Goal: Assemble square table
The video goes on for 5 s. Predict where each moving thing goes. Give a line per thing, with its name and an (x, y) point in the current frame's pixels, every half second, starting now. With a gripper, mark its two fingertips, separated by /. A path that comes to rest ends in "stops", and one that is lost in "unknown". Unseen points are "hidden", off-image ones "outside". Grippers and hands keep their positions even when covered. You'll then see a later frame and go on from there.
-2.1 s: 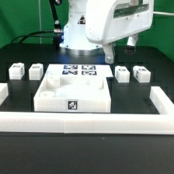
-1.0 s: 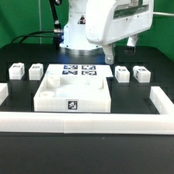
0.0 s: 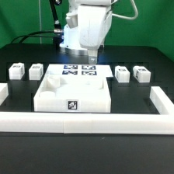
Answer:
white square tabletop: (73, 93) (73, 93) (73, 93) (73, 93) (73, 93) (78, 94) (102, 98) (121, 101) (123, 103) stops
gripper: (93, 62)/(98, 53) (81, 71)/(81, 62) (72, 87)/(73, 77) (72, 84)/(72, 81) (72, 83)/(72, 82) (71, 83)/(72, 82) (99, 88)/(99, 87) (114, 91)/(113, 90) (114, 93)/(114, 92) (114, 95)/(113, 91) (114, 98)/(113, 88)

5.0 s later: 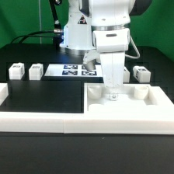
gripper: (114, 98)/(113, 88) (114, 97)/(113, 87) (120, 73)/(128, 67) (130, 71)/(145, 65) (151, 65)/(172, 62) (145, 64)/(166, 62) (141, 61)/(162, 61) (139, 67)/(160, 66) (137, 69)/(158, 68) (136, 73)/(156, 72) (136, 75)/(152, 74)

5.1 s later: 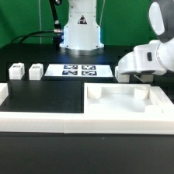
white table leg with tags: (144, 74) (144, 73) (143, 62) (142, 52) (147, 46) (152, 50) (160, 54) (161, 61) (160, 75) (164, 82) (162, 85)
gripper: (138, 75)/(150, 74) (140, 74)/(148, 74) (138, 61)/(148, 60) (137, 54)/(147, 53) (142, 46)/(154, 45) (144, 50)/(156, 49) (158, 51)/(171, 49) (157, 53)/(170, 52) (157, 70)/(170, 69) (158, 80)/(171, 78) (155, 82)/(168, 81)

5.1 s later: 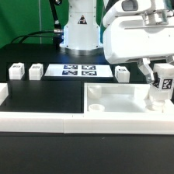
white table leg with tags: (161, 85) (160, 86) (159, 86) (158, 91) stops
gripper: (156, 82)/(169, 81) (154, 82)/(167, 81) (152, 82)/(165, 81) (151, 90)/(163, 88) (151, 91)/(164, 90) (143, 92)/(171, 89) (143, 92)/(171, 89) (150, 73)/outside (147, 80)/outside (145, 80)/outside (146, 87)/outside

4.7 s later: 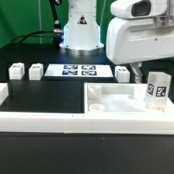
gripper: (143, 82)/(172, 77) (146, 89)/outside (152, 88)/(167, 86) (151, 87)/(167, 87) (151, 88)/(166, 92) (153, 93)/(162, 97) (154, 91)/(165, 99) (150, 82)/outside (137, 88)/(171, 87) (144, 87)/(165, 87) (147, 87)/(162, 88)

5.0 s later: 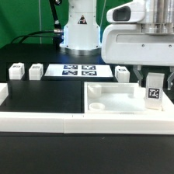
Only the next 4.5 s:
gripper: (147, 87)/(162, 88) (152, 86)/(162, 90) (154, 87)/(159, 92) (147, 84)/(172, 90) (142, 85)/outside (140, 88)/(172, 86) (148, 87)/(164, 88) (149, 85)/(158, 90) (152, 84)/(156, 90) (148, 85)/(172, 95)

